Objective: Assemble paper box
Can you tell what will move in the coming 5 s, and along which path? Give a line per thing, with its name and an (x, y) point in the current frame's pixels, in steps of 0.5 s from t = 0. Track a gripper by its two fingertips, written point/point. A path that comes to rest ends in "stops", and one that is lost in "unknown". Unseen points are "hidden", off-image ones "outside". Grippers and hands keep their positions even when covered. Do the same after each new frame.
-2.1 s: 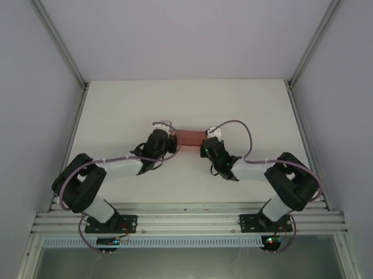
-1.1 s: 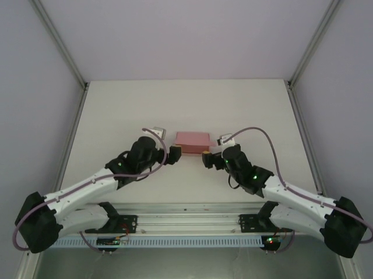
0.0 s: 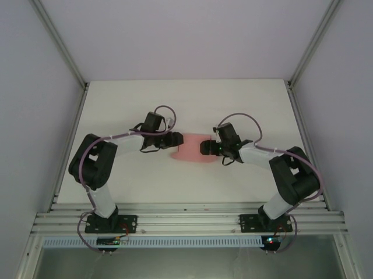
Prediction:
pink paper box: (194, 146) (195, 147) (190, 145) (189, 144) (194, 140) (202, 141) (203, 143) (203, 144) (202, 143) (196, 143) (193, 151)
robot's left gripper: (177, 141)/(185, 140) (180, 143)/(181, 142) (176, 143)/(176, 142) (175, 142)/(176, 141) (166, 131)/(176, 129) (177, 132)/(191, 147) (187, 133)/(195, 154) (190, 136)/(194, 149) (190, 139)/(192, 148) (183, 142)/(185, 149) (182, 149)/(183, 156)
robot's right gripper: (202, 147)/(217, 146) (203, 145)/(220, 145) (203, 140)/(217, 145) (197, 140)/(202, 143) (202, 136)/(206, 140) (211, 136)/(214, 143) (212, 139)/(214, 146) (212, 138)/(214, 146) (214, 131)/(219, 145) (225, 122)/(238, 126) (213, 138)/(223, 126)

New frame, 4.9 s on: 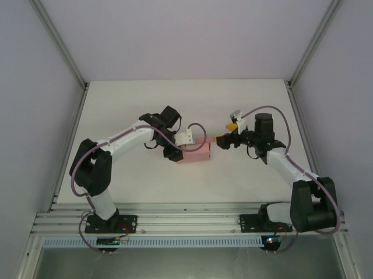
robot's left gripper: (182, 149)/(183, 156) (182, 150)/(183, 157) (182, 150)/(183, 157) (181, 149)/(183, 155) (181, 149)/(183, 155) (181, 149)/(183, 155) (182, 149)/(184, 156) (183, 148)/(185, 155) (187, 140)/(192, 153) (171, 140)/(180, 153) (169, 143)/(173, 148)
robot's right gripper: (215, 135)/(226, 125) (207, 142)/(213, 132) (208, 138)/(209, 137) (206, 136)/(206, 136) (206, 137)/(207, 137) (207, 139)/(207, 139) (207, 139)/(207, 139) (210, 146)/(210, 146) (209, 148)/(210, 148) (209, 148)/(210, 148) (206, 148)/(206, 148)

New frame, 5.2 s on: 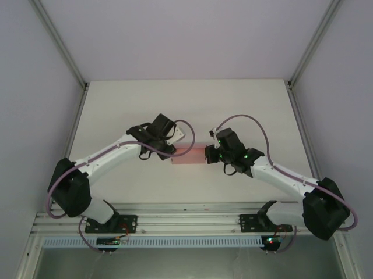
robot's left gripper: (167, 142)/(172, 148) (168, 145)/(170, 148) (171, 146)/(171, 146) (172, 153)/(172, 153) (172, 149)/(172, 149) (171, 151)/(171, 151) (174, 153)/(174, 153) (174, 153)/(175, 153) (170, 156)/(177, 159) (167, 146)/(177, 147) (174, 155)/(178, 154)
robot's right gripper: (205, 149)/(205, 149) (205, 150)/(205, 150) (206, 150)/(207, 150) (207, 148)/(207, 148) (206, 148)/(206, 148) (205, 150)/(205, 149) (201, 155)/(210, 152) (199, 142)/(214, 139) (201, 149)/(213, 148) stops

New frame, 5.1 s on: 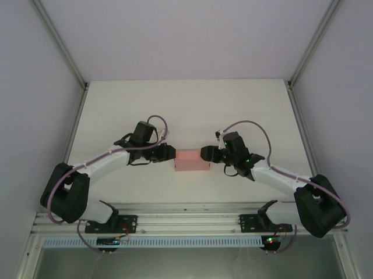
pink paper box: (192, 160) (192, 159) (193, 159) (193, 159) (193, 159) (193, 159) (194, 156) (191, 134) (193, 138) (194, 141) (194, 141)
robot's left gripper: (175, 155)/(178, 154) (176, 156)/(176, 156) (175, 155)/(177, 155) (166, 140)/(182, 142) (129, 126)/(147, 121) (121, 134)/(139, 128) (121, 134)/(139, 128) (120, 136)/(138, 130) (119, 137)/(138, 131) (118, 137)/(137, 132) (105, 134)/(126, 131)
robot's right gripper: (201, 150)/(210, 150) (204, 150)/(206, 149) (204, 148)/(207, 147) (204, 141)/(218, 140) (193, 143)/(201, 126) (191, 162)/(189, 142) (192, 159)/(191, 151) (190, 132)/(191, 123) (192, 148)/(191, 130) (196, 142)/(205, 122) (239, 141)/(259, 137)

